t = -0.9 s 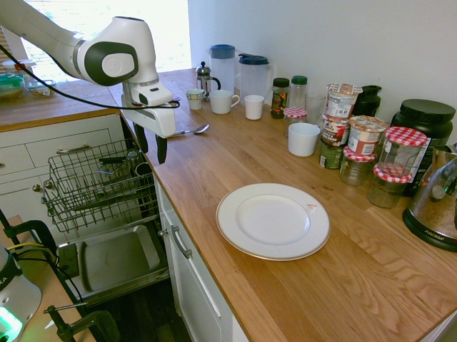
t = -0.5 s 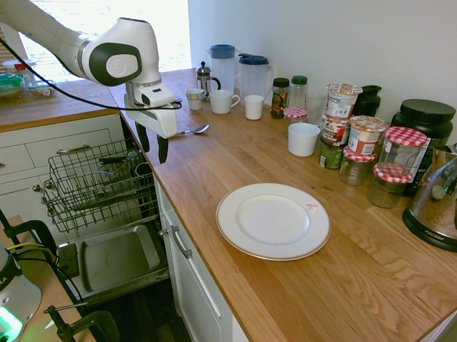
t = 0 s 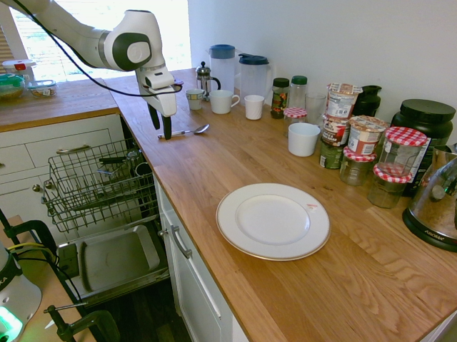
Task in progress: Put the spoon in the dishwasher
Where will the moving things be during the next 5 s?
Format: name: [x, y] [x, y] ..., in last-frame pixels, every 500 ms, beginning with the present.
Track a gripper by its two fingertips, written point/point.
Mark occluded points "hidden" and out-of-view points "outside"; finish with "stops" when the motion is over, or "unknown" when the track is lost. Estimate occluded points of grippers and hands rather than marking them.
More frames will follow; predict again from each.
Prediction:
metal spoon: [185, 132] [185, 132] [185, 132] [185, 132] [184, 131] [183, 131] [173, 124] [132, 115] [90, 132] [84, 152] [84, 168]
gripper: [170, 135]/[161, 126] [182, 129]/[178, 120] [188, 139]/[184, 130] [188, 138]/[185, 129] [188, 137]/[185, 130] [187, 135]/[186, 132] [180, 120]/[180, 119] [127, 110]/[127, 110] [87, 128]/[87, 127] [81, 154]/[81, 154] [83, 170]/[83, 170]

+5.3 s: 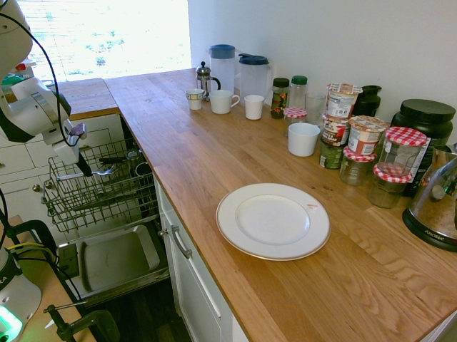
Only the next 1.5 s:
metal spoon: [87, 174] [92, 186] [90, 192] [91, 195]
gripper: [89, 174]/[89, 174] [94, 185]/[94, 184] [92, 191]/[92, 191] [92, 192]/[92, 190]

